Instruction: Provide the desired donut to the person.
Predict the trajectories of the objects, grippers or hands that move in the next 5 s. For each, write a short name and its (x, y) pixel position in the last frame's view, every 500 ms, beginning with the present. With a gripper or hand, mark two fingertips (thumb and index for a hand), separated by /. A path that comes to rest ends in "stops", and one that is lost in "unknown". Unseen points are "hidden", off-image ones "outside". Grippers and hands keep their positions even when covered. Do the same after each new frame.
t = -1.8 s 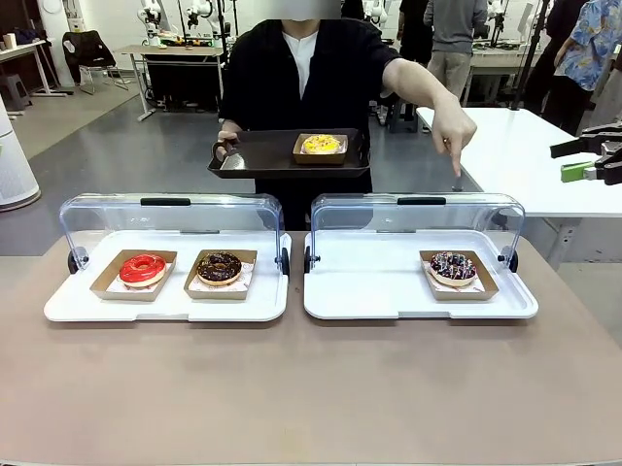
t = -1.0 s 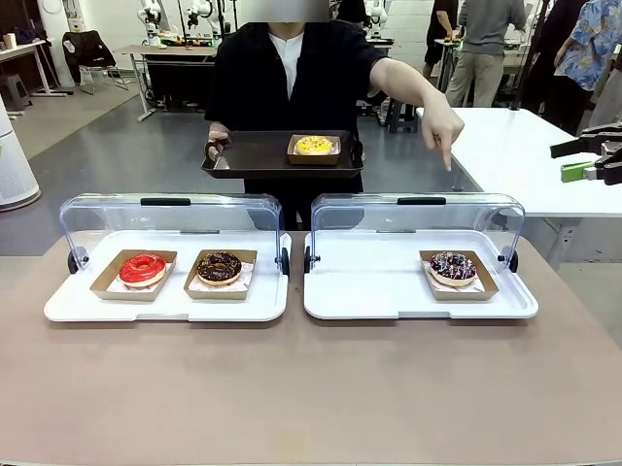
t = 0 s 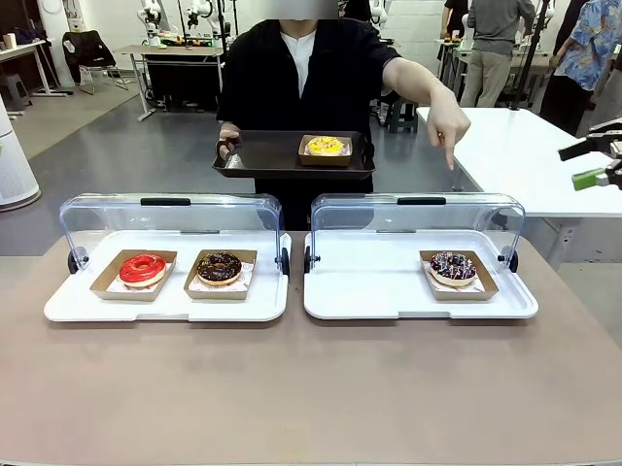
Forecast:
robot's right gripper: (560, 158)/(573, 183) (586, 169)/(611, 205) (552, 211)/(579, 243) (513, 233)/(538, 261) (513, 232)/(538, 260) (509, 235)/(533, 263) (494, 251)/(504, 282) (491, 265)/(501, 294) (482, 261)/(497, 291) stops

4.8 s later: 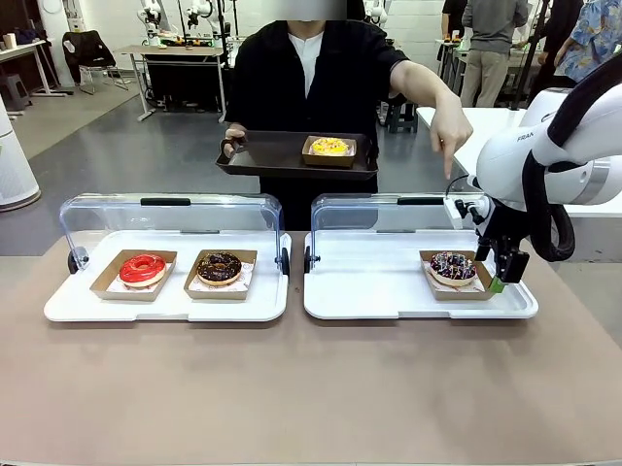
white-drizzled chocolate donut in paper box: (458, 274) (458, 274) (458, 274) (458, 274) (458, 274) (458, 274) (458, 274) (458, 275) (463, 274) (489, 268) (526, 245)
hand on the right: (435, 151)/(448, 180) (436, 151)/(449, 179) (436, 151)/(449, 179) (435, 151)/(448, 179) (436, 151)/(449, 179) (437, 151)/(449, 179) (437, 151)/(449, 178) (437, 151)/(449, 178) (437, 150)/(449, 177) (438, 148)/(451, 173) (428, 145)/(441, 160)
robot's right gripper: (480, 262)/(494, 291) (477, 268)/(489, 296) (475, 271)/(487, 299) (476, 273)/(490, 301) (479, 276)/(493, 305) (484, 292)/(487, 300) (485, 297)/(486, 299) (485, 297)/(485, 297) (488, 290)/(488, 290) (522, 282)/(522, 282) (573, 258)/(573, 258)

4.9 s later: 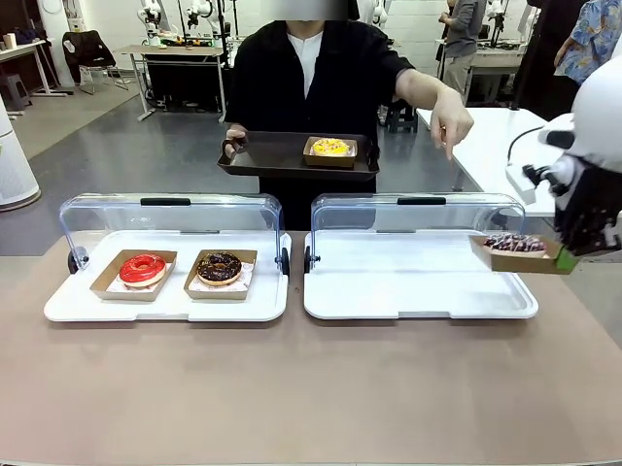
white-drizzled chocolate donut in paper box: (522, 253) (542, 213) (550, 182) (545, 172) (547, 174) (546, 175) (547, 174) (517, 149) (434, 102) (316, 70) (265, 98)
dark serving tray with handles: (298, 156) (302, 154) (304, 152) (304, 150) (305, 147) (306, 159) (310, 176) (309, 183) stops
yellow donut in paper box: (330, 151) (333, 150) (335, 148) (336, 146) (339, 142) (345, 152) (350, 167) (350, 174) stops
hand on the left: (244, 135)/(230, 155) (245, 134)/(232, 155) (247, 133)/(233, 154) (247, 130)/(232, 151) (244, 128)/(228, 150) (234, 137)/(216, 160) (229, 154)/(213, 167) (225, 161)/(210, 169) stops
hand on the right: (436, 147)/(450, 160) (392, 137)/(404, 159) (366, 131)/(376, 158) (369, 131)/(377, 156) (379, 132)/(384, 153) (387, 142)/(396, 163) (392, 155)/(403, 170) stops
robot's right gripper: (562, 265)/(562, 266) (611, 217)/(611, 218) (595, 191)/(595, 191) (586, 174)/(587, 175) (589, 177)/(589, 177) (589, 177)/(589, 177) (589, 177)/(589, 177) (581, 175)/(581, 175) (488, 93)/(488, 93) (338, 67)/(338, 67) (290, 108)/(290, 108)

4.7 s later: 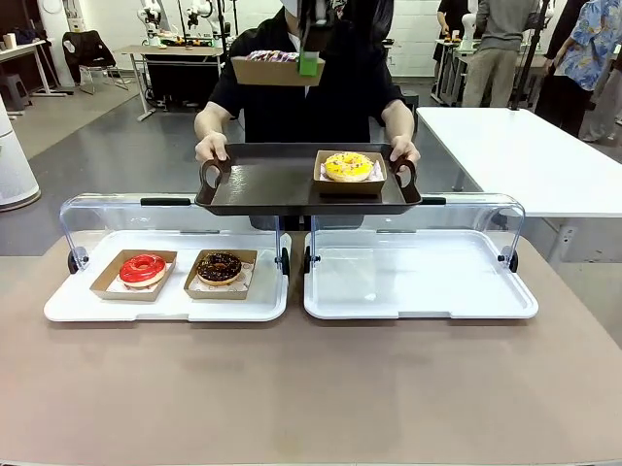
white-drizzled chocolate donut in paper box: (277, 69) (258, 117) (260, 138) (258, 140) (259, 159) (259, 164) (257, 169) (258, 179) (254, 178) stops
dark serving tray with handles: (308, 180) (306, 180) (305, 180) (306, 179) (307, 178) (306, 177) (305, 179) (303, 182) (299, 181) stops
yellow donut in paper box: (349, 172) (347, 173) (345, 172) (347, 171) (348, 171) (347, 170) (346, 172) (344, 174) (340, 173) stops
hand on the left: (224, 158)/(209, 167) (223, 159)/(208, 167) (219, 156)/(206, 166) (220, 155)/(207, 165) (222, 153)/(208, 164) (221, 153)/(207, 163) (219, 156)/(207, 166) (218, 157)/(205, 168) (215, 156)/(202, 168) (211, 157)/(198, 167) (210, 158)/(197, 168)
hand on the right: (393, 158)/(403, 171) (391, 159)/(402, 172) (389, 159)/(400, 171) (390, 158)/(401, 171) (392, 158)/(402, 170) (390, 157)/(400, 170) (388, 159)/(399, 171) (387, 160)/(398, 173) (383, 159)/(394, 171) stops
robot's right gripper: (307, 72)/(307, 72) (279, 127)/(279, 127) (283, 147)/(283, 147) (279, 146)/(279, 146) (279, 163)/(279, 163) (279, 169)/(279, 169) (278, 163)/(276, 177) (280, 154)/(277, 176) (281, 154)/(277, 176) (285, 146)/(282, 168) (354, 119)/(354, 139)

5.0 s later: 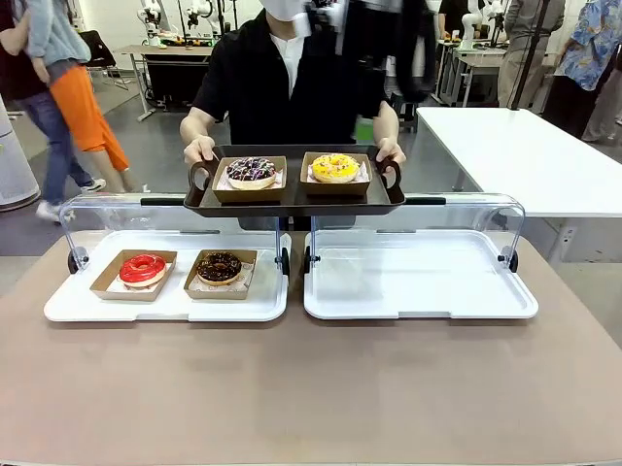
white-drizzled chocolate donut in paper box: (250, 179) (255, 167) (288, 151) (352, 145) (418, 142) (462, 140) (497, 149) (527, 160) (539, 168) stops
dark serving tray with handles: (294, 181) (298, 170) (327, 154) (372, 146) (428, 137) (460, 135) (488, 144) (514, 155) (524, 163) stops
yellow donut in paper box: (335, 173) (336, 164) (358, 147) (402, 137) (438, 129) (459, 125) (479, 133) (499, 144) (509, 151) stops
hand on the left: (210, 158)/(197, 168) (216, 149)/(205, 162) (250, 141)/(243, 156) (305, 140)/(307, 154) (374, 142)/(379, 153) (428, 145)/(437, 154) (474, 155)/(480, 165) (514, 170)/(518, 180) (530, 180)/(538, 192) stops
hand on the right: (378, 159)/(390, 172) (376, 154)/(386, 169) (390, 138)/(401, 152) (411, 123)/(423, 133) (424, 114)/(436, 117) (427, 111)/(439, 115) (446, 120)/(454, 124) (466, 131)/(472, 135) (475, 136)/(482, 140) (477, 138)/(486, 141) (477, 139)/(487, 141)
robot's right gripper: (354, 119)/(354, 139) (434, 143)/(437, 167) (436, 145)/(440, 170) (439, 144)/(443, 169) (439, 144)/(442, 169) (448, 131)/(453, 150) (553, 130)/(567, 141) (588, 149)/(609, 166) (588, 142)/(611, 159) stops

